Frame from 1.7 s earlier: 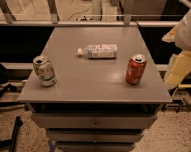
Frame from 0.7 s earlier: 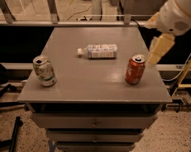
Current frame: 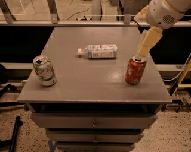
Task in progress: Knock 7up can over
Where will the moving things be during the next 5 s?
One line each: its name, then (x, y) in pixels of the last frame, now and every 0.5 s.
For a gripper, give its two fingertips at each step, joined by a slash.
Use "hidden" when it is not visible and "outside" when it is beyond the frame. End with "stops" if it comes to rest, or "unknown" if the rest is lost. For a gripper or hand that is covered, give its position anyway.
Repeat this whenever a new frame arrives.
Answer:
robot gripper: (138, 58)/(134, 18) (123, 57)/(117, 18) (108, 56)/(101, 18) (90, 59)/(87, 23) (75, 64)/(74, 27) (61, 72)/(60, 35) (55, 78)/(54, 41) (50, 81)/(51, 44) (47, 80)/(50, 45) (44, 80)/(49, 45) (42, 79)/(47, 48)

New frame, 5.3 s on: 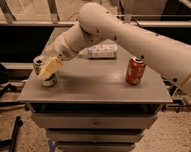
white and green 7up can: (45, 71) (44, 68) (52, 64) (61, 60) (66, 61) (66, 63) (64, 66) (61, 68) (59, 71) stops
robot gripper: (41, 78)/(45, 51) (39, 72)/(43, 55) (47, 68)/(50, 51) (58, 65)/(58, 47) (65, 67)/(61, 48) (65, 70)/(58, 52) (63, 74)/(53, 57) (61, 78)/(50, 61) (59, 82)/(49, 65) stops

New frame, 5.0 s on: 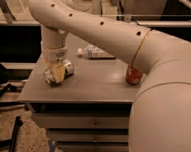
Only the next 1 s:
robot gripper: (59, 83)/(48, 65) (68, 85)/(50, 61) (78, 84)/(55, 53)

